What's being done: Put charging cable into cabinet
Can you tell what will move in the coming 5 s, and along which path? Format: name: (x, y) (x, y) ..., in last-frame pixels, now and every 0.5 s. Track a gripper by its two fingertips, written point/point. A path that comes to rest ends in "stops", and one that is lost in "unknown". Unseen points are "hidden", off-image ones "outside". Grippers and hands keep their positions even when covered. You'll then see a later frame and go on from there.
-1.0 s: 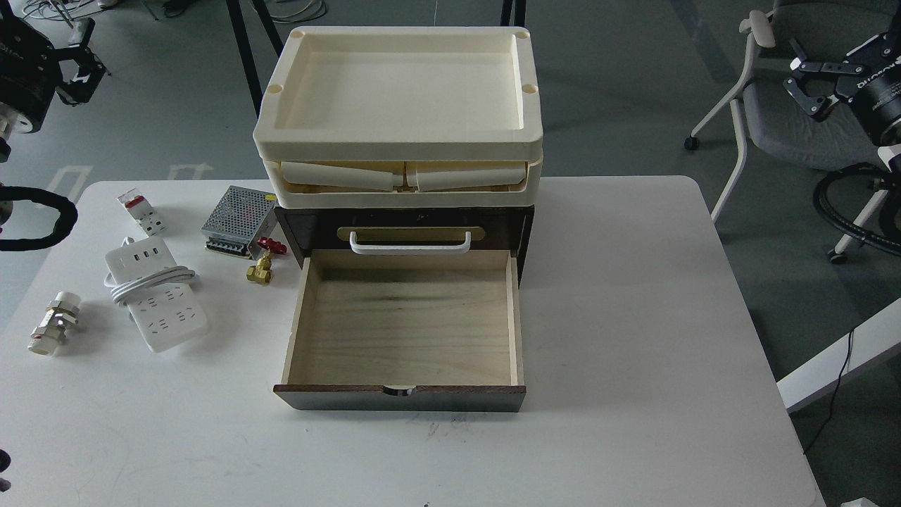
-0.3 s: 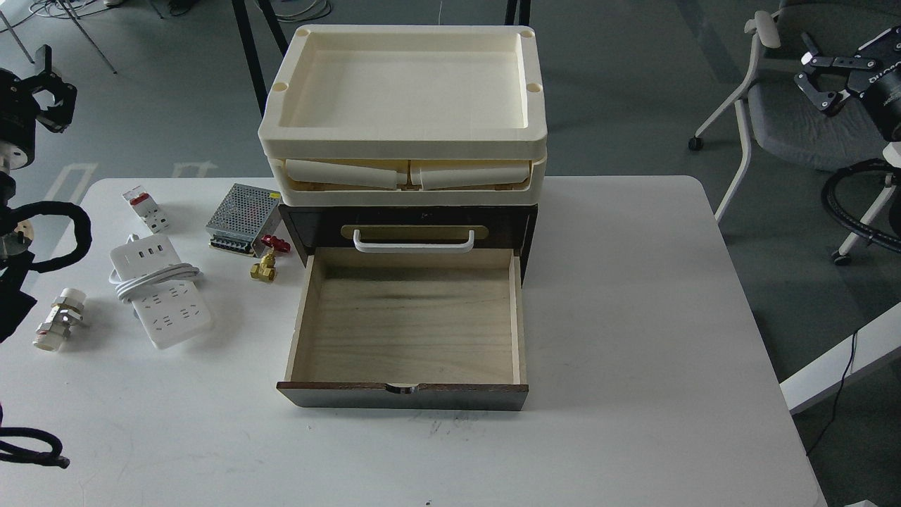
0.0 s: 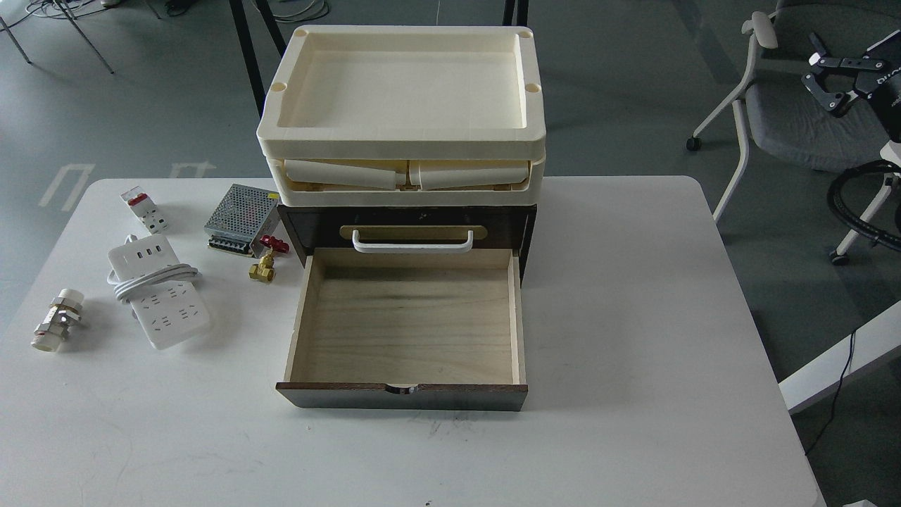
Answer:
white power strip with wrapped cable: (159, 292) (160, 290) (160, 290) (160, 290) (161, 291) (163, 293) (166, 292) (123, 267) (269, 291) (362, 306) (391, 311)
left gripper: outside (149, 39)/(141, 17) (183, 259)/(134, 224) (184, 276)/(138, 244) (183, 288)/(143, 261) (178, 297)/(150, 276) (172, 297)/(167, 283) (112, 258)/(115, 249) (257, 277)/(258, 268) (351, 291)/(351, 281) (383, 295)/(383, 287)
right gripper: (802, 76)/(812, 34) (814, 100)/(822, 59) (823, 146)/(828, 106) (833, 153)/(839, 113) (843, 158)/(849, 119) (851, 162)/(857, 124) (850, 169)/(859, 131) (890, 132)/(887, 96) outside outside outside

